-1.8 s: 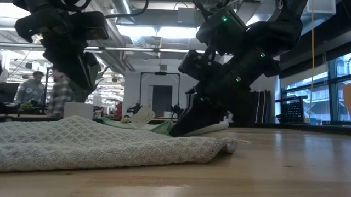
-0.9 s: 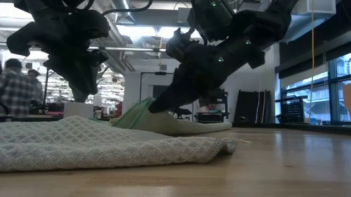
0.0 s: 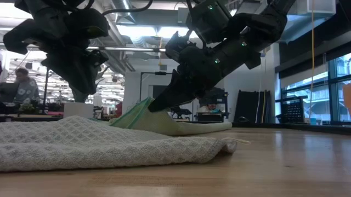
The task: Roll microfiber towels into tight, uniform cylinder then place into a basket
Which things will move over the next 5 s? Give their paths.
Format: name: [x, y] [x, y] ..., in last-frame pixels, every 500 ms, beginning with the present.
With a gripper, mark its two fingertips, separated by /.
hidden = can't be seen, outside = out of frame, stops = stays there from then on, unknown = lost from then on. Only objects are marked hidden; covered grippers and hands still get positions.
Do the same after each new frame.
light green microfiber towel: [161, 120] [161, 120] [159, 117] [159, 115] stops
robot's left gripper: [92, 94]/[87, 93] [94, 95]/[86, 95] [104, 110]/[96, 111] [111, 110]/[105, 111] [114, 129]/[108, 132] [106, 140]/[103, 141] [96, 120]/[96, 120] [106, 106]/[106, 106] [112, 108]/[108, 107] [117, 110]/[113, 110] [115, 109]/[111, 109]
robot's right gripper: [151, 108]/[151, 108] [151, 108]/[151, 108] [148, 103]/[148, 103] [147, 94]/[147, 95] [146, 94]/[146, 94] [146, 93]/[146, 94] [163, 100]/[164, 100] [166, 97]/[166, 97] stops

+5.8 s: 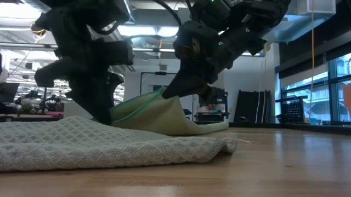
light green microfiber towel: [157, 115] [158, 115] [155, 116] [155, 114] [162, 115] [173, 120] [184, 125] stops
robot's left gripper: [113, 125]/[109, 126] [107, 138]/[103, 140] [103, 123]/[103, 124] [118, 105]/[118, 105] [128, 99]/[128, 99] [141, 122]/[141, 122] [149, 125]/[149, 125] [157, 123]/[155, 124] [147, 106]/[146, 106] [144, 81]/[144, 80] [140, 79]/[141, 77]
robot's right gripper: [165, 97]/[165, 97] [165, 97]/[165, 97] [171, 103]/[171, 103] [182, 102]/[182, 102] [196, 102]/[196, 102] [217, 117]/[218, 117] [221, 119]/[223, 119] [217, 118]/[226, 120] [222, 120]/[229, 122] [224, 120]/[231, 124] [224, 121]/[231, 124]

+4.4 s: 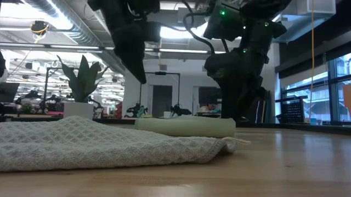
robot's left gripper: [144, 83]/[144, 82] [142, 78]/[143, 77] [124, 83]/[125, 81] [124, 83]/[125, 81] [118, 84]/[118, 83] [119, 84]/[118, 83] [112, 76]/[111, 73] [112, 70]/[111, 68] stops
robot's right gripper: [224, 120]/[231, 123] [224, 121]/[231, 124] [222, 120]/[229, 123] [222, 120]/[229, 123] [220, 118]/[229, 123] [225, 88]/[233, 95] [216, 60]/[213, 68] [211, 116]/[209, 114] [219, 129]/[216, 125] [225, 135]/[223, 132] [223, 141]/[223, 140]

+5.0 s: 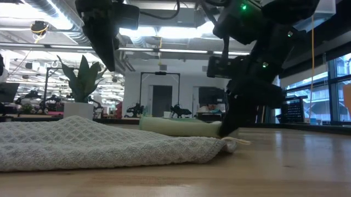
light green microfiber towel: [189, 128] [186, 127] [183, 124] [179, 119] [184, 117] [192, 118] [199, 120] [204, 122] [202, 122] [201, 120] [200, 119]
robot's left gripper: [112, 71]/[111, 68] [115, 69]/[114, 67] [115, 66]/[113, 64] [120, 63]/[118, 60] [118, 74]/[116, 72] stops
robot's right gripper: [223, 140]/[223, 139] [221, 133]/[221, 133] [209, 122]/[210, 122] [201, 109]/[201, 110] [205, 103]/[205, 104] [211, 101]/[212, 102] [215, 113]/[216, 114] [226, 119]/[227, 119] [218, 115]/[223, 119] [216, 108]/[225, 115] [211, 98]/[218, 104]

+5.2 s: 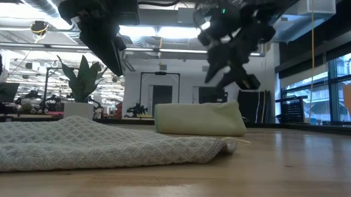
robot's left gripper: [120, 75]/[118, 73] [121, 75]/[119, 73] [121, 75]/[119, 73] [126, 73]/[124, 71] [146, 74]/[145, 72] [169, 102]/[169, 102] [166, 120]/[166, 121] [158, 89]/[157, 89] [159, 84]/[157, 84] [164, 72]/[162, 72] [163, 90]/[161, 90]
robot's right gripper: [205, 81]/[212, 90] [190, 107]/[197, 114] [187, 107]/[194, 113] [199, 121]/[207, 126] [200, 78]/[207, 85] [211, 55]/[217, 63] [212, 55]/[218, 63] [223, 48]/[224, 59] [234, 63]/[232, 73] [239, 64]/[234, 74] [236, 79]/[228, 89]

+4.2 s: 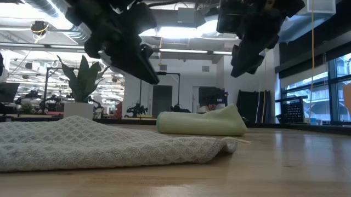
robot's left gripper: [157, 82]/[154, 82] [165, 72]/[163, 71] [163, 103]/[161, 105] [174, 90]/[173, 91] [174, 90]/[173, 91] [174, 89]/[174, 90] [173, 90]/[174, 90] [169, 101]/[168, 103] [165, 119]/[163, 124] stops
robot's right gripper: [237, 65]/[234, 75] [240, 63]/[234, 75] [231, 96]/[226, 101] [232, 106]/[226, 109] [232, 106]/[226, 109] [232, 105]/[226, 109] [232, 106]/[226, 109] [232, 106]/[226, 109] [231, 118]/[226, 118] [228, 124]/[224, 121] [231, 137]/[226, 131]

